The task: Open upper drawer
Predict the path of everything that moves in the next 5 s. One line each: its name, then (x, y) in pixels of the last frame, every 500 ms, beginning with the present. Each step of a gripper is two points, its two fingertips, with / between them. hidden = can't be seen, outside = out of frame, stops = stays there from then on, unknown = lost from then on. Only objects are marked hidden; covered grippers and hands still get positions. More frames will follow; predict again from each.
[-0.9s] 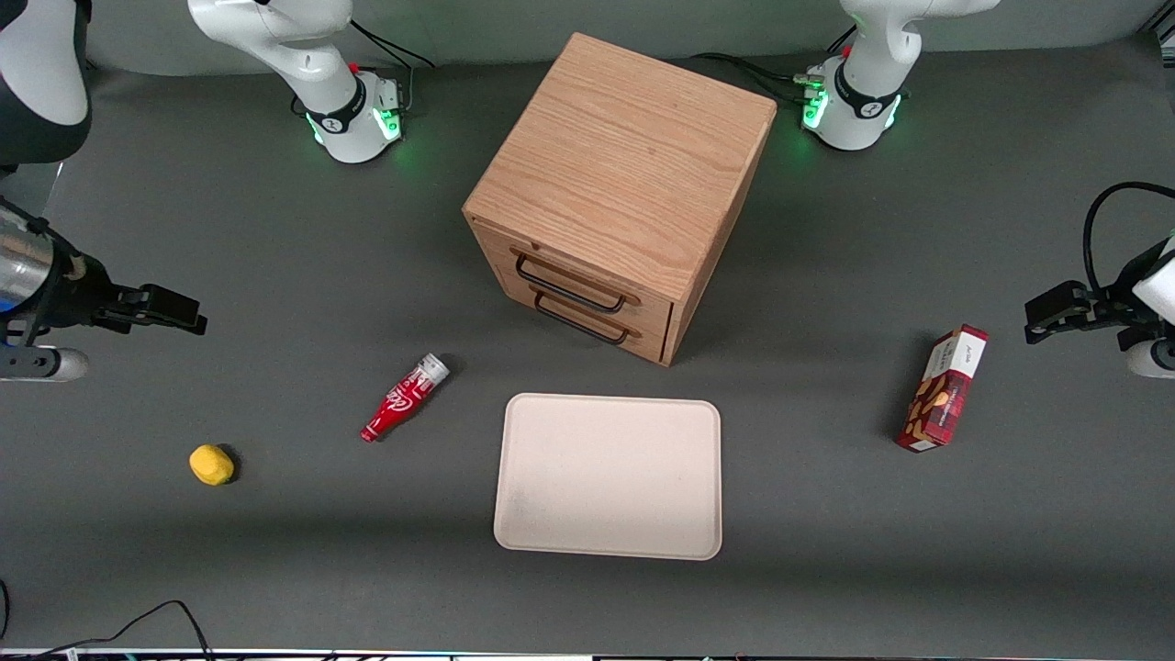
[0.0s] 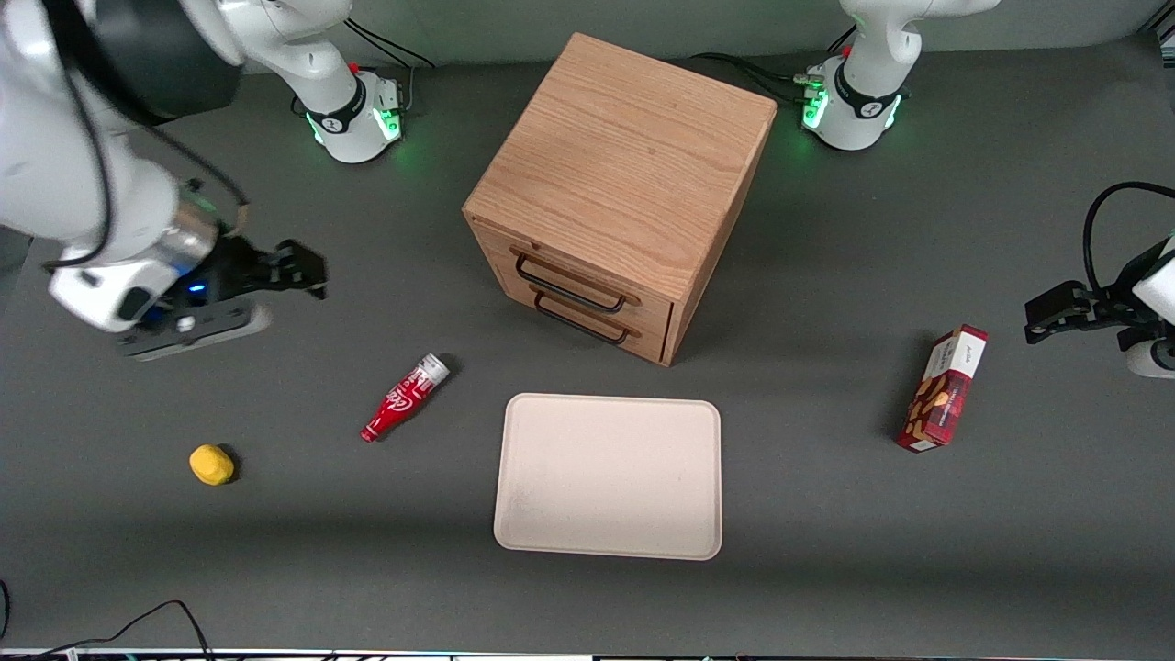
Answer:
wooden upper drawer: (606, 217) (606, 217) (606, 217) (606, 217) (606, 217) (599, 230) (584, 258) (565, 297) (552, 323) stops
gripper: (251, 312)/(321, 293) (374, 317)/(431, 275) (475, 332)/(516, 282) (523, 335)/(559, 285) (541, 332)/(575, 283) (533, 351)/(562, 302) (502, 390)/(533, 339) (471, 429)/(504, 375) (448, 463)/(483, 408) (442, 452)/(486, 399) (276, 373)/(341, 328)

